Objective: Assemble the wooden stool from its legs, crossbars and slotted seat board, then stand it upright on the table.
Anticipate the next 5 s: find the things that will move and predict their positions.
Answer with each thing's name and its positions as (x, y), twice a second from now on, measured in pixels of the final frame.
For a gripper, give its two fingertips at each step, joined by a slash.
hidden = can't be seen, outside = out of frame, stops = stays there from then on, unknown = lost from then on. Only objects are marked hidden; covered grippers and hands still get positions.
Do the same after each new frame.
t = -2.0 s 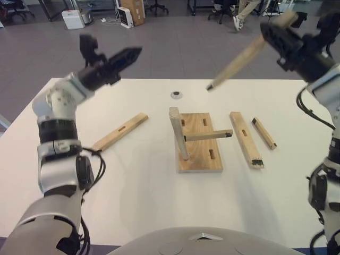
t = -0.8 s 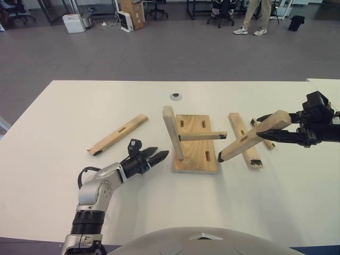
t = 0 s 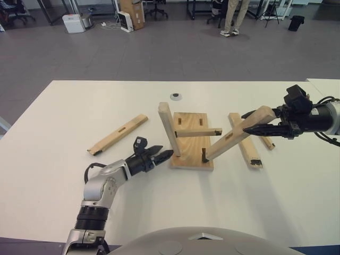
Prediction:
slotted wooden seat board: (192, 140) (192, 138) (192, 136) (191, 136) (190, 134) (188, 133) (191, 131) (196, 128) (199, 125) stops
wooden stool leg: (169, 129) (172, 127) (172, 125) (170, 125) (169, 123) (167, 123) (169, 119) (178, 116) (188, 116) stops
short wooden crossbar: (198, 132) (199, 129) (199, 127) (197, 127) (196, 126) (194, 125) (197, 123) (204, 119) (211, 116) stops
wooden stool leg: (239, 134) (240, 128) (239, 121) (233, 124) (226, 122) (222, 122) (225, 121) (232, 117) (238, 111) stops
left gripper: (163, 146)/(174, 151) (164, 143)/(175, 147) (164, 141)/(176, 145) (163, 142)/(174, 145) (162, 141)/(173, 144) (160, 140)/(172, 144) (162, 133)/(172, 136) (164, 130)/(175, 133) (166, 133)/(178, 136) (167, 135)/(179, 138) (164, 106)/(178, 109)
right gripper: (242, 130)/(241, 117) (244, 125)/(241, 112) (243, 118)/(241, 106) (236, 121)/(233, 109) (227, 120)/(224, 108) (221, 121)/(219, 109) (222, 128)/(224, 115) (227, 109)/(237, 94) (231, 71)/(252, 53) (224, 68)/(245, 50) (232, 81)/(249, 69)

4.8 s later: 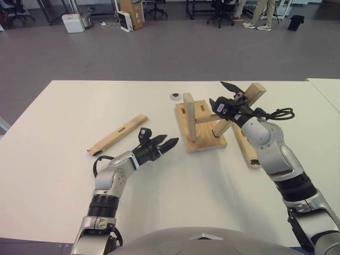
slotted wooden seat board: (200, 126) (200, 125) (200, 127) (190, 129) (185, 130) (186, 129) (185, 129) (186, 131) (187, 137) (192, 146) (193, 148)
wooden stool leg: (190, 117) (190, 116) (195, 120) (181, 123) (174, 124) (182, 123) (202, 124) (217, 125) (225, 125) (229, 121) (207, 113)
short wooden crossbar: (212, 117) (213, 117) (214, 119) (202, 122) (196, 123) (201, 120) (210, 112) (219, 108) (219, 111) (217, 113) (209, 110)
wooden stool leg: (239, 110) (240, 109) (239, 110) (227, 112) (222, 113) (221, 108) (221, 99) (223, 95) (217, 97) (211, 99) (215, 100)
left gripper: (167, 135)/(179, 138) (160, 63)/(177, 64) (177, 79)/(196, 83) (178, 58)/(199, 62) (180, 52)/(202, 57) (183, 80)/(202, 86) (183, 66)/(201, 72) (159, 70)/(172, 81) (163, 119)/(170, 136) (173, 139)/(180, 159) (172, 146)/(176, 166)
right gripper: (209, 98)/(220, 81) (267, 55)/(292, 49) (262, 67)/(285, 61) (245, 69)/(267, 62) (231, 67)/(251, 59) (225, 68)/(244, 62) (238, 70)/(256, 66) (236, 106)/(252, 100) (224, 147)/(238, 138) (235, 141)/(250, 132) (226, 142)/(240, 134)

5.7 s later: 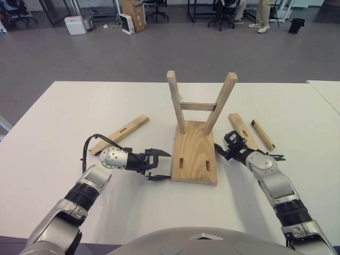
short wooden crossbar: (263, 134) (263, 134) (260, 127) (240, 91) (220, 56) (207, 52) (205, 66) (127, 45) (116, 98) (115, 115) (122, 118)
left gripper: (172, 156)/(171, 177) (165, 151)/(170, 169) (164, 137)/(172, 151) (181, 87)/(188, 95) (198, 37)/(205, 39) (205, 22)/(212, 21) (205, 33)/(211, 33) (111, 17)/(122, 22) (112, 82)/(119, 85) (115, 102)/(119, 105) (122, 105)/(127, 108)
right gripper: (214, 143)/(226, 135) (240, 142)/(252, 138) (257, 136)/(268, 134) (238, 109)/(247, 107) (220, 82)/(227, 80) (209, 81)/(215, 80) (209, 93)/(215, 91) (272, 65)/(276, 63) (295, 71)/(300, 69) (292, 77)/(296, 74) (289, 78)/(292, 75)

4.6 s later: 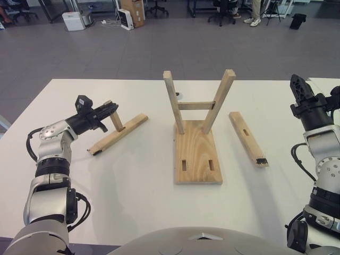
wooden stool leg: (118, 134) (122, 135) (118, 133) (119, 134) (122, 136) (121, 137) (124, 140) (137, 74) (210, 40) (221, 68) (223, 70)
short wooden crossbar: (114, 116) (121, 117) (118, 116) (118, 118) (117, 120) (117, 122) (118, 124) (121, 50) (169, 12) (176, 37) (179, 42)
left gripper: (114, 103)/(118, 105) (121, 105)/(126, 107) (117, 103)/(122, 106) (117, 110)/(123, 112) (119, 129)/(130, 132) (116, 135)/(129, 142) (115, 141)/(124, 147) (123, 78)/(133, 85) (175, 59)/(184, 70) (183, 84)/(190, 95) (179, 86)/(184, 97)
right gripper: (291, 77)/(294, 74) (289, 78)/(292, 75) (287, 80)/(290, 76) (283, 82)/(286, 78) (277, 84)/(280, 80) (276, 92)/(279, 88) (277, 93)/(280, 89) (274, 73)/(277, 66) (253, 37)/(270, 29) (244, 35)/(262, 26) (238, 37)/(247, 32)

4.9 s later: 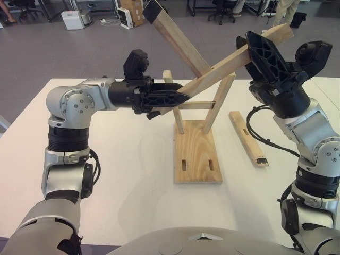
slotted wooden seat board: (197, 152) (197, 152) (197, 152) (197, 152) (196, 151) (196, 149) (195, 148) (194, 149) (195, 144) (196, 140) (197, 140)
wooden stool leg: (174, 103) (174, 103) (174, 103) (174, 103) (174, 103) (175, 100) (176, 99) (176, 100) (174, 97) stops
short wooden crossbar: (195, 106) (195, 106) (195, 106) (195, 106) (196, 106) (197, 104) (197, 103) (198, 104) (195, 100) (193, 97) (193, 97)
wooden stool leg: (218, 102) (218, 102) (218, 102) (218, 102) (218, 102) (219, 100) (219, 100) (219, 101) (216, 96) (214, 92) (215, 92)
wooden stool leg: (222, 70) (226, 73) (229, 117) (229, 136) (225, 138) (226, 136) (227, 137) (229, 140) (232, 133) (233, 128) (234, 128)
short wooden crossbar: (177, 39) (184, 55) (195, 114) (197, 141) (194, 146) (195, 143) (196, 143) (197, 144) (201, 138) (204, 134) (204, 134)
left gripper: (184, 86)/(190, 97) (160, 87)/(160, 95) (145, 102)/(149, 108) (142, 109)/(148, 115) (148, 112)/(153, 118) (150, 113)/(154, 120) (152, 115)/(157, 122) (154, 119)/(159, 126) (156, 119)/(160, 125) (155, 118)/(161, 124) (147, 117)/(156, 122)
right gripper: (237, 37)/(248, 31) (239, 39)/(243, 37) (228, 99)/(229, 90) (222, 126)/(221, 113) (217, 131)/(214, 117) (219, 131)/(216, 116) (222, 134)/(219, 119) (226, 139)/(223, 124) (232, 146)/(233, 133) (238, 152)/(243, 139) (245, 148)/(253, 139)

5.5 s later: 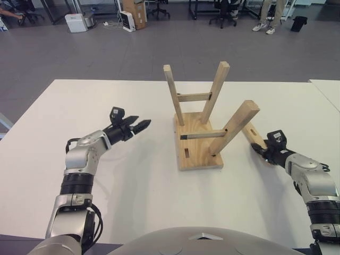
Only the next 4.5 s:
wooden stool leg: (234, 128) (234, 128) (234, 127) (234, 127) (234, 127) (234, 127) (230, 128) (223, 130) (225, 130) (226, 134)
short wooden crossbar: (204, 134) (204, 134) (204, 134) (204, 134) (204, 134) (204, 134) (200, 135) (193, 135) (193, 134) (195, 138)
wooden stool leg: (256, 138) (230, 85) (208, 43) (204, 45) (193, 54) (161, 89) (147, 117) (156, 129) (163, 128) (166, 133)
left gripper: (139, 116)/(151, 120) (160, 66)/(169, 69) (176, 24)/(181, 25) (170, 11)/(177, 11) (163, 10)/(171, 11) (149, 58)/(153, 65) (146, 94)/(148, 105) (155, 109)/(157, 121) (165, 109)/(164, 122) (169, 117)/(169, 131)
right gripper: (251, 144)/(262, 140) (235, 100)/(242, 92) (221, 64)/(225, 54) (215, 62)/(219, 53) (213, 69)/(217, 63) (226, 113)/(234, 112) (224, 143)/(234, 143) (210, 149)/(218, 145) stops

